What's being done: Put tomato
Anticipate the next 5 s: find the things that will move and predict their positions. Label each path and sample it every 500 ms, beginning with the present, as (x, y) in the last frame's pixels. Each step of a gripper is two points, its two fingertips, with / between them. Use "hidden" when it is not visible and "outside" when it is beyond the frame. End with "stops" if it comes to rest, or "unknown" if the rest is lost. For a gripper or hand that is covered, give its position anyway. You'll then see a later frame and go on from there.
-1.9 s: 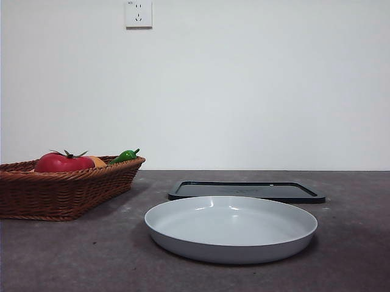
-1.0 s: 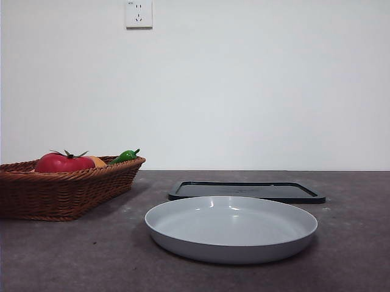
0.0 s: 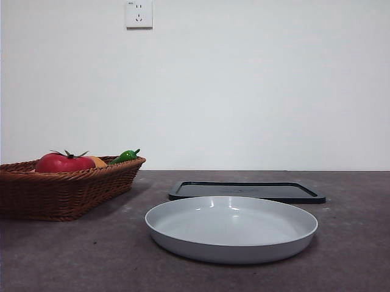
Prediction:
red tomato: (65, 177) (65, 177) (65, 177) (65, 177) (65, 177) (65, 177) (65, 177) (67, 177) (74, 151) (100, 80) (165, 98)
left gripper: outside outside outside outside (66, 87)/(21, 105) (86, 134)/(45, 139) (92, 158)/(51, 158) (92, 171)/(54, 169) (93, 147)/(60, 147) (117, 73)/(85, 79) (183, 86)/(147, 96)

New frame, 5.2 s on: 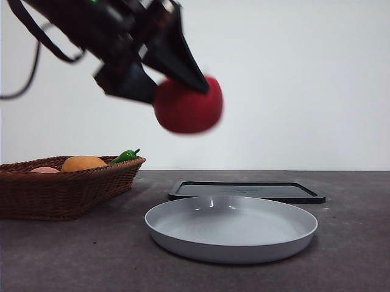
red tomato: (188, 104) (220, 198) (219, 201) (219, 201) (219, 201) (219, 201) (219, 201) (219, 201) (219, 179) (216, 113) (239, 142)
left gripper: (207, 91)/(169, 103) (241, 189)/(200, 189) (245, 187)/(195, 188) (221, 113)/(176, 131) (114, 31)/(72, 61) (60, 5)/(19, 42) stops
right gripper: outside outside outside outside outside (319, 26)/(359, 68) (255, 56)/(293, 93) (197, 148)/(248, 162) (186, 180)/(241, 178) (190, 116)/(236, 118) (221, 145)/(256, 143)

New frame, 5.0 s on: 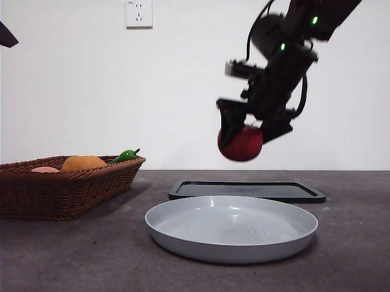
red tomato: (240, 143) (243, 172) (243, 173) stops
left gripper: (58, 7)/(17, 43) (57, 7)/(16, 44) (57, 7)/(16, 44) (57, 7)/(16, 44) (58, 7)/(17, 44) (58, 7)/(17, 44) (59, 6)/(18, 40) (67, 0)/(26, 12) (68, 0)/(27, 10) (67, 0)/(27, 8) (66, 0)/(25, 5)
right gripper: (222, 147)/(257, 144) (225, 176)/(258, 173) (223, 167)/(262, 169) (253, 62)/(300, 74) outside outside outside outside outside outside outside

